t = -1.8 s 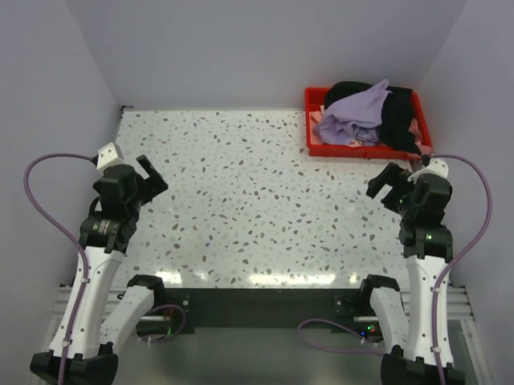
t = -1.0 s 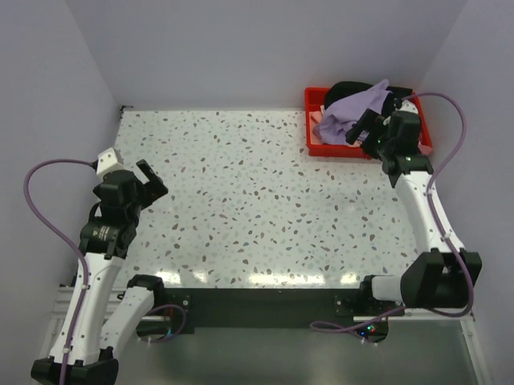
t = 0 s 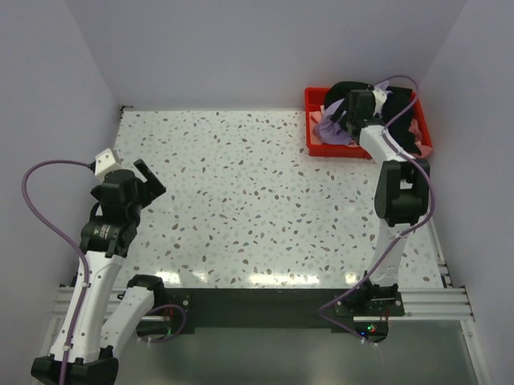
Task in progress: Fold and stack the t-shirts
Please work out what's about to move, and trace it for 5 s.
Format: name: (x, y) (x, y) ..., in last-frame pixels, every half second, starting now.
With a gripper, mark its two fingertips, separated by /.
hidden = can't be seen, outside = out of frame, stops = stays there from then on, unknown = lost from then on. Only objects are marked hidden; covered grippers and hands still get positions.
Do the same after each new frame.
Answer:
purple t-shirt: (353, 117) (352, 116) (352, 115) (351, 101) (321, 111) (286, 133) (273, 181) (274, 192) (275, 192) (274, 191) (269, 183)
robot's left gripper: (129, 196)/(156, 179) (129, 196)/(156, 179) (131, 195)/(158, 179) (133, 195)/(160, 179) (131, 196)/(157, 179) (131, 197)/(157, 180) (162, 207)/(185, 194) (194, 225)/(216, 216) (208, 224)/(229, 218) (230, 218)/(230, 218) (213, 172)/(213, 172)
robot's right gripper: (338, 118)/(357, 130) (347, 114)/(348, 114) (360, 86)/(361, 86) (360, 52)/(361, 53) (314, 43)/(315, 43) (278, 52)/(279, 51) (302, 135)/(302, 135) (329, 183)/(330, 183) (327, 195)/(327, 196) (323, 196)/(324, 196) (330, 175)/(331, 175)

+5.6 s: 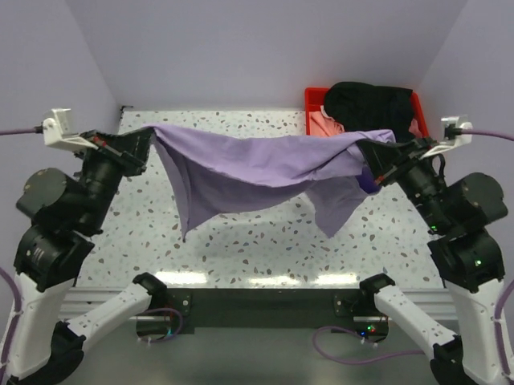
purple t-shirt: (263, 172) (251, 140) (240, 103) (237, 101) (254, 158) (261, 183) (261, 183) (261, 183) (261, 183) (259, 187) (255, 192)
robot's left gripper: (151, 126)/(151, 126) (115, 127)/(115, 127) (143, 92)/(143, 92) (117, 139)/(118, 138) (115, 216)/(134, 190) (143, 216)/(163, 196) (148, 227)/(165, 210) (152, 218)/(161, 209) (155, 209)/(157, 208) (149, 223)/(149, 223) (141, 239)/(141, 239)
robot's right gripper: (360, 137)/(361, 137) (376, 135)/(377, 135) (322, 91)/(323, 90) (333, 139)/(334, 139) (321, 219)/(349, 221) (320, 212)/(347, 214) (315, 207)/(341, 209) (314, 208)/(341, 209) (314, 208)/(341, 209) (313, 210)/(339, 211) (313, 213)/(339, 215)

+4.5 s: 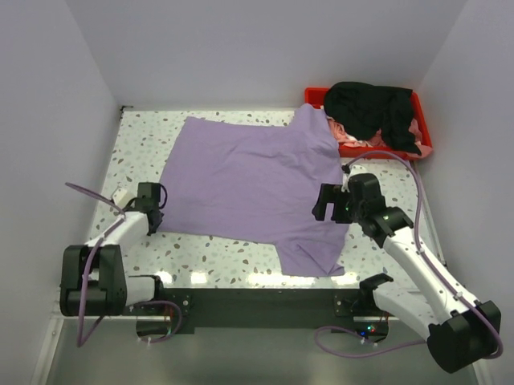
purple t-shirt: (259, 187) (255, 193) (254, 194) (254, 194) (254, 196) (255, 197) (255, 197) (255, 197) (252, 204) (253, 213) (253, 212)
robot's left gripper: (149, 225)/(149, 225) (141, 240)/(141, 240) (139, 239)/(139, 239) (141, 241)/(141, 241) (141, 241)/(141, 241) (141, 240)/(141, 240) (141, 240)/(141, 240) (141, 243)/(141, 243) (138, 245)/(138, 245) (133, 253)/(133, 253) (134, 244)/(134, 244)
robot's right gripper: (313, 210)/(339, 212) (313, 214)/(340, 215) (295, 241)/(320, 236) (281, 285)/(303, 271) (266, 290)/(287, 278) (268, 288)/(288, 274) (293, 301)/(308, 286) (300, 290)/(301, 289) (301, 302)/(301, 301) (309, 311)/(309, 311) (307, 284)/(308, 284)

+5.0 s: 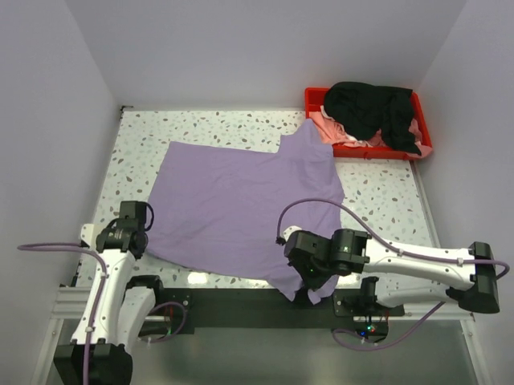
purple t-shirt: (253, 212) (251, 201) (249, 196) stops
robot's left gripper: (134, 244)/(134, 244) (138, 222)/(138, 222) (141, 210)/(141, 210) (145, 208)/(145, 208) (132, 203)/(142, 177) (150, 211)/(166, 188) (152, 214)/(169, 194) stops
robot's right gripper: (307, 284)/(308, 284) (313, 238)/(313, 238) (317, 216)/(318, 215) (312, 197)/(312, 197) (299, 180)/(321, 164) (292, 213)/(318, 208) (277, 215)/(301, 212) (258, 196)/(280, 196) (262, 181)/(286, 182) (258, 210)/(282, 208) (242, 196)/(267, 191)

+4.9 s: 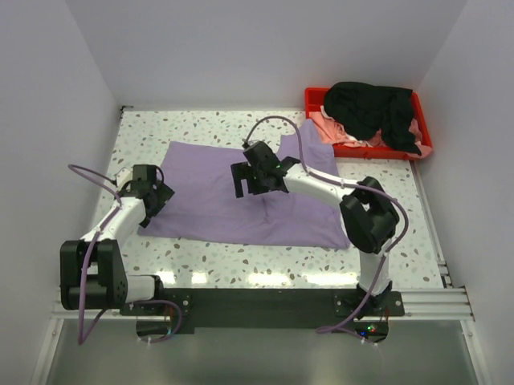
purple t-shirt: (247, 194) (247, 194) (246, 197) (239, 212) (237, 220) stops
robot's left gripper: (149, 218)/(166, 197) (169, 197)/(189, 180) (169, 207)/(190, 192) (154, 238)/(175, 219) (150, 245)/(170, 225) (138, 194)/(156, 173) (140, 177)/(156, 163) (142, 175)/(152, 166) (142, 183)/(149, 176) (145, 180)/(145, 180) (149, 183)/(149, 183)
robot's right gripper: (238, 193)/(262, 188) (283, 208)/(309, 205) (286, 229)/(311, 225) (280, 241)/(304, 235) (281, 256)/(306, 250) (279, 206)/(305, 203) (289, 204)/(317, 202) (294, 211)/(321, 209) (296, 212)/(323, 210) (291, 200)/(319, 198) (271, 144)/(296, 145)

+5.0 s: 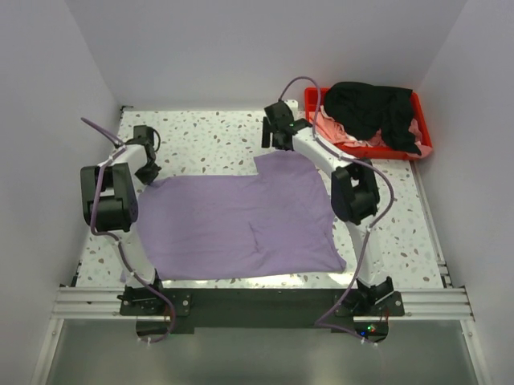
purple t-shirt: (237, 221) (237, 221) (237, 221) (237, 222) (236, 223) (235, 228) (234, 239) (234, 242) stops
robot's left gripper: (149, 183)/(149, 183) (149, 182)/(149, 182) (150, 181)/(150, 181) (150, 181)/(150, 181) (150, 185)/(150, 185) (143, 195)/(143, 195) (137, 217)/(137, 217) (131, 232)/(131, 232) (130, 242)/(131, 238) (122, 247)/(130, 218) (143, 243)/(158, 219)
robot's right gripper: (271, 144)/(296, 145) (274, 149)/(298, 151) (274, 147)/(292, 152) (287, 153)/(288, 153) (296, 150)/(296, 150) (304, 170)/(305, 170) (313, 198)/(314, 198) (315, 216)/(316, 216) (311, 239)/(314, 239) (299, 253)/(324, 249) (282, 240)/(308, 233)

